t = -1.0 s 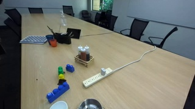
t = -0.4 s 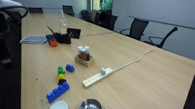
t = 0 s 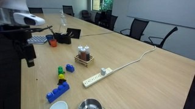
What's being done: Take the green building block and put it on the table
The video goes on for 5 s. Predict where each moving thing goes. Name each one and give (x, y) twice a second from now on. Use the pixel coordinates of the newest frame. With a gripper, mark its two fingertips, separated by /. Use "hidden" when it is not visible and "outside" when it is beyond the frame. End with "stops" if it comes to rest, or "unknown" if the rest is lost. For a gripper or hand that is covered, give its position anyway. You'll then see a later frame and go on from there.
gripper: (32, 65)/(23, 59) (34, 65)/(25, 58) (40, 70)/(28, 64) (55, 69)/(43, 64) (55, 69)/(43, 64) (64, 71)/(52, 68) (67, 69)/(55, 67) (66, 71)/(54, 69) (64, 72)/(52, 70) (66, 71)/(54, 71) (69, 70)/(58, 71)

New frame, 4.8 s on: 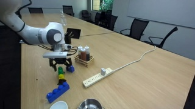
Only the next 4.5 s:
green building block: (61, 71) (61, 70) (60, 70) (60, 70) (61, 70) (64, 70) (64, 70) (54, 68) (49, 69) (45, 71)
yellow building block with black tape: (62, 77) (62, 77) (60, 77) (60, 77) (61, 77) (63, 76) (66, 76) stops
gripper: (68, 70)/(56, 71) (67, 70)/(59, 71) (64, 70)/(59, 70) (63, 70)/(59, 70) (64, 69)/(60, 70) (69, 70)/(65, 71) (69, 69)/(65, 70) (59, 66)/(55, 67) (50, 71)/(46, 72) (46, 71)/(39, 72)

